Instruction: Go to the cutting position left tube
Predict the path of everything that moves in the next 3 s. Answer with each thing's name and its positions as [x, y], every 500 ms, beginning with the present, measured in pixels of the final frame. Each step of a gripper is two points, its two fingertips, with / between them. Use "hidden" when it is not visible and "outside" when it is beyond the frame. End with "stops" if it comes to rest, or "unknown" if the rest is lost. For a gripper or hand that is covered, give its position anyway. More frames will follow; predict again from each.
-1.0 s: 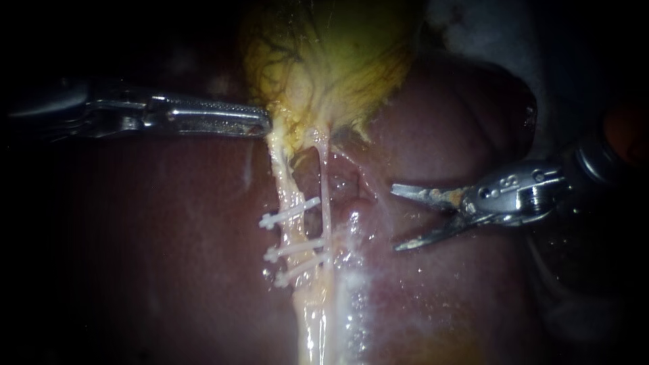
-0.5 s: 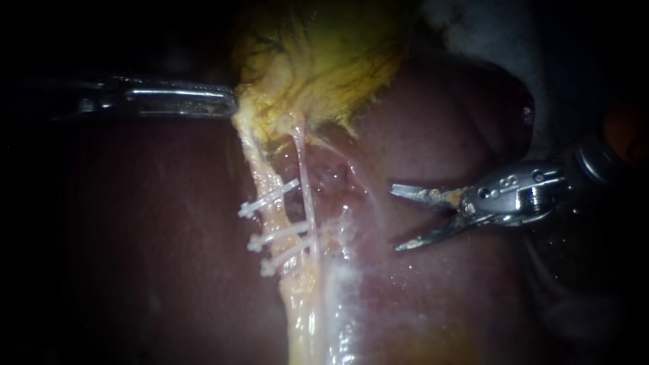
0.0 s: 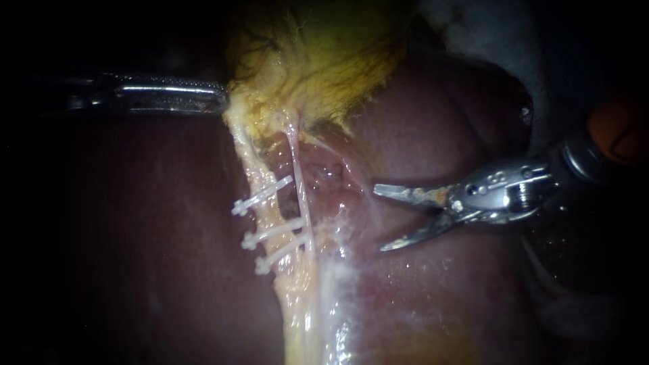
right gripper: [374, 189]/[379, 250] [317, 189]/[323, 246] [291, 198]/[298, 247] [293, 202]/[298, 245] [282, 198]/[292, 237] [258, 205]/[262, 242] [229, 213]/[243, 246]

